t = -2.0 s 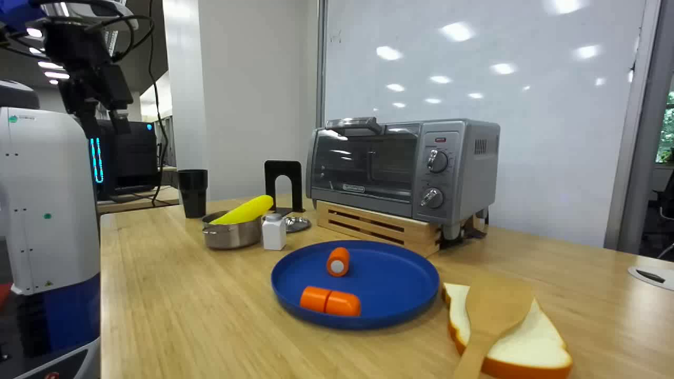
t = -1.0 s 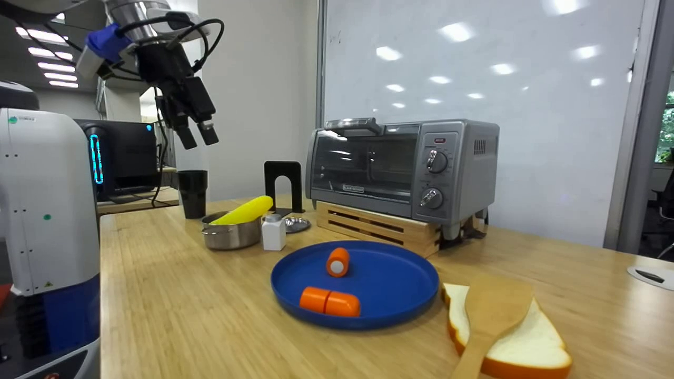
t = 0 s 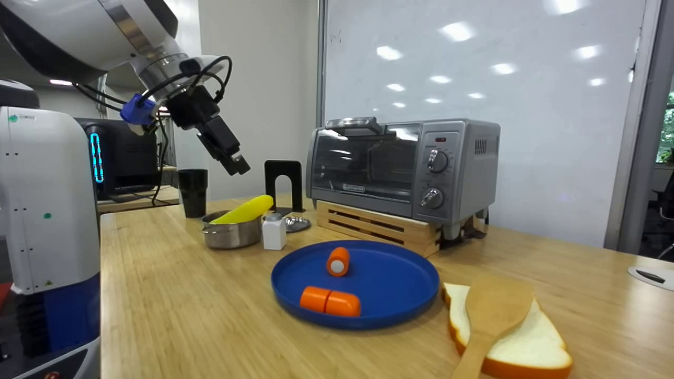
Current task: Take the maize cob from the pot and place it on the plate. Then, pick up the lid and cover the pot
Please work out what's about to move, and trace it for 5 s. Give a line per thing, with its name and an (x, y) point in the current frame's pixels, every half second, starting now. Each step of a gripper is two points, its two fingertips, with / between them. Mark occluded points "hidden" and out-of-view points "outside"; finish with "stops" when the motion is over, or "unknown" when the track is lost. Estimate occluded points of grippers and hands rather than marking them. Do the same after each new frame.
yellow maize cob: (241, 214) (241, 214) (241, 214) (241, 214) (241, 214) (241, 214) (236, 209) (227, 202) (227, 179) (233, 156) (255, 154)
gripper: (244, 171)/(234, 172) (261, 185)/(246, 185) (267, 193)/(250, 192) (264, 196)/(249, 195) (262, 199)/(248, 197) (263, 204)/(250, 201) (263, 208)/(255, 207) (256, 195)/(248, 195) (247, 159)/(238, 159) (271, 145)/(262, 144) (300, 148)/(291, 142)

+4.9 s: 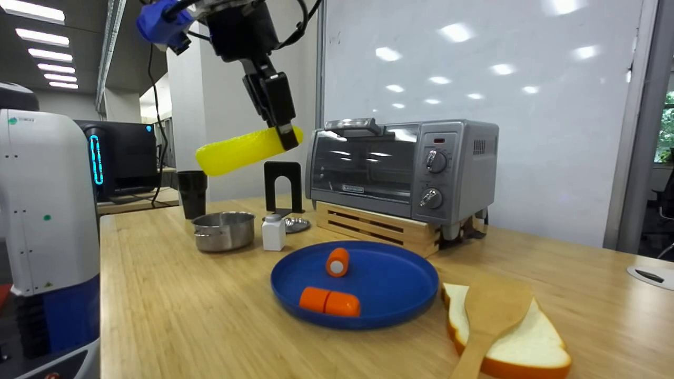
yellow maize cob: (247, 151) (274, 164) (298, 180) (325, 191) (341, 219) (340, 236) (335, 251) (333, 267) (335, 275) stops
gripper: (292, 144)/(283, 140) (320, 165)/(315, 155) (339, 192)/(338, 178) (366, 205)/(365, 192) (381, 238)/(381, 223) (382, 252)/(381, 238) (373, 263)/(373, 249) (366, 283)/(366, 266) (369, 228)/(358, 213) (313, 134)/(296, 132) (270, 141)/(246, 141)

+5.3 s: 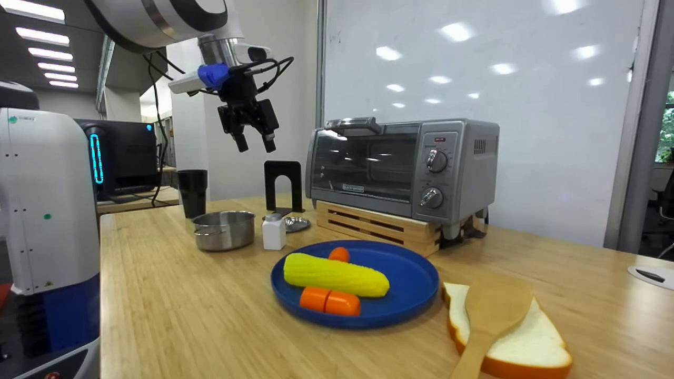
gripper: (271, 149)/(245, 150) (272, 148)/(246, 149) (280, 160)/(254, 161) (292, 180)/(265, 181) (294, 192)/(265, 193) (295, 202)/(267, 203) (295, 206)/(267, 207) (295, 209)/(267, 210) (295, 212)/(268, 212) (292, 214)/(279, 213) (293, 212)/(290, 212)

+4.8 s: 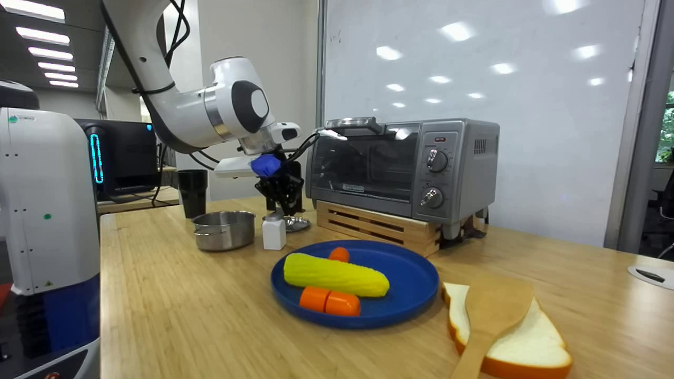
steel pot lid: (286, 223) (286, 223) (286, 223) (286, 223) (289, 223) (286, 213) (260, 187) (237, 183) (223, 193) (224, 199) (225, 205)
gripper: (292, 212)/(288, 212) (295, 211)/(284, 211) (300, 210)/(274, 210) (294, 214)/(274, 214) (288, 220)/(284, 220) (285, 211)/(284, 211) (260, 182)/(259, 182) (233, 170)/(232, 170) (220, 191)/(219, 191) (216, 195)/(215, 195) (224, 200)/(223, 200)

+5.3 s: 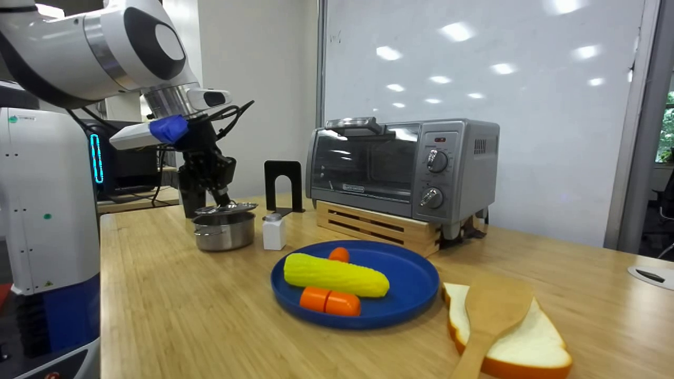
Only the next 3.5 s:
steel pot lid: (225, 208) (224, 211) (222, 214) (220, 217) (216, 219) stops
gripper: (225, 202)/(224, 202) (221, 208)/(220, 208) (219, 210)/(218, 210) (218, 209)/(217, 209) (219, 212)/(213, 212) (224, 211)/(201, 210) (206, 197)/(176, 192) (216, 150)/(190, 146)

